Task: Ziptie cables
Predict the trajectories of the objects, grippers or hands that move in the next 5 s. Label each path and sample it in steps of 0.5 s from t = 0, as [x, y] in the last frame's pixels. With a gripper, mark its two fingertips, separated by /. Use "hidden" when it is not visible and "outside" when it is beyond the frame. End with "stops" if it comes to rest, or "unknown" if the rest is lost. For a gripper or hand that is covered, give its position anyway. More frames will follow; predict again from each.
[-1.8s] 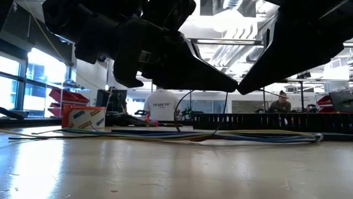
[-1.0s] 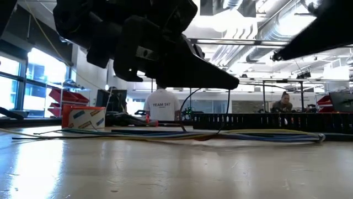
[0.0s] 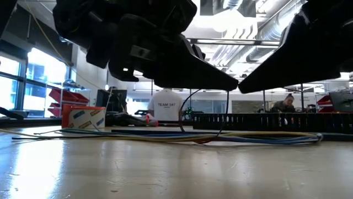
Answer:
black zip tie: [220, 105] [221, 99] [222, 94] [223, 92] [225, 93] [230, 96] [231, 101] [232, 101] stops
robot's left gripper: [236, 85]/[236, 85] [235, 90]/[235, 90] [234, 71]/[234, 71] [235, 68]/[235, 68] [236, 72]/[235, 72] [235, 86]/[235, 86] [235, 84]/[235, 84] [235, 84]/[235, 84] [235, 84]/[235, 84] [234, 93]/[231, 92] [236, 85]/[235, 84]
robot's right gripper: [244, 90]/[244, 90] [351, 90]/[351, 90] [272, 50]/[270, 54] [234, 79]/[236, 78] [245, 73]/[245, 73] [284, 73]/[284, 73] [328, 55]/[318, 62] [245, 81]/[247, 82] [238, 89]/[238, 89] stops

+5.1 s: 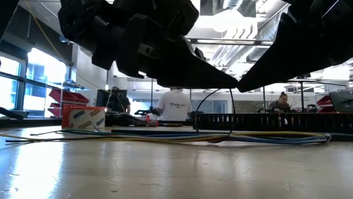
multicoloured wire bundle: [190, 137] [190, 137] [193, 132] [205, 118] [218, 137] [218, 137] [218, 137] [214, 139] [213, 140] [213, 141] [215, 138]
black zip tie: [232, 103] [232, 103] [235, 101] [247, 92] [252, 103] [250, 101] [252, 101] [252, 99] [266, 104] [281, 108] [288, 100]
robot's left gripper: [237, 84]/[235, 84] [235, 87]/[234, 87] [235, 88]/[235, 88] [235, 89]/[235, 89] [240, 78]/[238, 80] [238, 94]/[235, 100] [239, 94]/[239, 95] [240, 93]/[240, 93] [267, 95]/[267, 95] [283, 102]/[283, 102] [282, 102]/[282, 102]
robot's right gripper: [239, 89]/[239, 89] [239, 89]/[239, 89] [243, 86]/[243, 86] [302, 83]/[302, 83] [276, 84]/[276, 84] [271, 64]/[271, 64] [277, 62]/[277, 62] outside outside [303, 68]/[296, 71] [284, 89]/[280, 89]

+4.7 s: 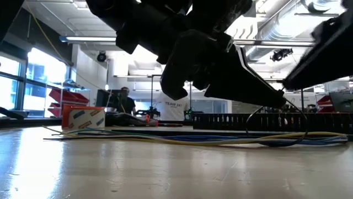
multicoloured wire bundle: [212, 141] [217, 136] [222, 131] [223, 131] [224, 132] [224, 127] [224, 129] [225, 133] [229, 146] [220, 148] [207, 144]
black zip tie: [284, 108] [292, 93] [299, 78] [302, 76] [306, 75] [306, 69] [307, 70] [313, 72] [311, 89] [294, 100] [277, 104]
robot's left gripper: [282, 102]/[282, 102] [282, 102]/[282, 102] [295, 80]/[298, 81] [304, 58]/[303, 54] [304, 47]/[303, 42] [312, 59]/[310, 55] [313, 40]/[311, 35] [310, 38]/[310, 38] [303, 66]/[303, 66] [227, 103]/[227, 103] [180, 147]/[180, 147]
robot's right gripper: [296, 86]/[289, 86] [279, 84]/[278, 84] [302, 48]/[302, 48] [305, 49]/[305, 49] [306, 44]/[306, 44] [304, 32]/[304, 32] [304, 32]/[304, 32] [305, 32]/[305, 32] outside [261, 60]/[261, 60] [253, 93]/[253, 93]

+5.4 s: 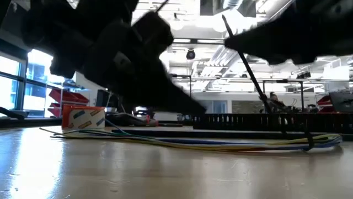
multicoloured wire bundle: [207, 145] [221, 147] [226, 148] [218, 142] [209, 136] [211, 145] [205, 141] [201, 138] [201, 136] [201, 133] [199, 132]
black zip tie: [273, 103] [288, 101] [293, 100] [276, 90] [245, 83] [236, 93] [234, 94] [233, 95] [230, 95] [227, 95] [231, 96]
robot's left gripper: [204, 114]/[204, 114] [259, 104]/[263, 102] [300, 103]/[302, 103] [282, 102]/[282, 102] [256, 81]/[256, 81] [242, 98]/[242, 98] [231, 96]/[231, 96] [231, 99]/[231, 99] [216, 98]/[216, 98] [224, 90]/[224, 90] [224, 89]/[224, 89]
robot's right gripper: [227, 46]/[227, 46] [220, 2]/[220, 2] outside outside [313, 87]/[284, 94] [284, 169]/[273, 164] [279, 151]/[279, 151] [301, 122]/[284, 113] [264, 20]/[257, 41] [211, 54]/[222, 62] [228, 79]/[233, 80]

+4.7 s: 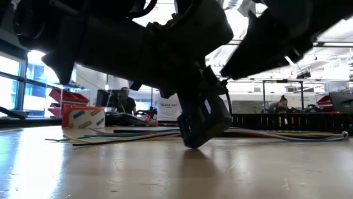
multicoloured wire bundle: [201, 133] [198, 131] [195, 130] [183, 135] [179, 137] [180, 137] [180, 129] [178, 126] [175, 127] stops
black zip tie: [226, 95] [234, 97] [241, 100] [243, 106] [243, 108] [244, 107] [257, 102] [266, 101] [269, 102] [270, 101] [269, 103]
flat black duct cover strip: [230, 134] [230, 134] [229, 134] [228, 134] [228, 134] [228, 134] [228, 134] [226, 133] [223, 133] stops
robot's left gripper: [224, 89]/[224, 89] [224, 88]/[224, 88] [234, 81]/[236, 86] [245, 82]/[246, 93] [249, 98]/[249, 102] [248, 104]/[248, 104] [252, 102]/[252, 102] [251, 105]/[251, 106] [248, 110]/[248, 110] stops
robot's right gripper: [222, 74]/[231, 77] [234, 82]/[234, 82] [248, 90]/[248, 90] [252, 103]/[252, 103] [252, 100]/[252, 100] [253, 100]/[253, 100] [320, 93]/[320, 93] outside outside outside outside

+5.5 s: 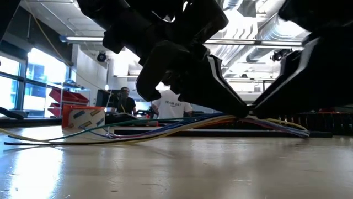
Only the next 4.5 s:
multicoloured wire bundle: [174, 127] [176, 129] [176, 132] [178, 140] stops
black zip tie: [268, 106] [269, 107] [264, 115] [268, 134] stops
black slotted cable duct: [279, 123] [279, 123] [279, 123] [279, 123] [279, 123] [279, 123] [264, 115] [243, 101] [221, 103] [212, 107]
robot's left gripper: [247, 111]/[247, 111] [247, 112]/[247, 112] [240, 120]/[240, 120] [250, 109]/[249, 110] [228, 32]/[230, 28] [172, 49]/[172, 47] [160, 62]/[160, 59] [161, 52]/[161, 49] [143, 16]/[143, 10] [131, 29]/[131, 25]
robot's right gripper: [256, 114]/[252, 110] [263, 115]/[263, 115] outside outside [254, 83]/[252, 80] [239, 117]/[240, 114] [240, 122]/[240, 122] [213, 94]/[213, 94] [188, 103]/[188, 103] [193, 111]/[193, 111]

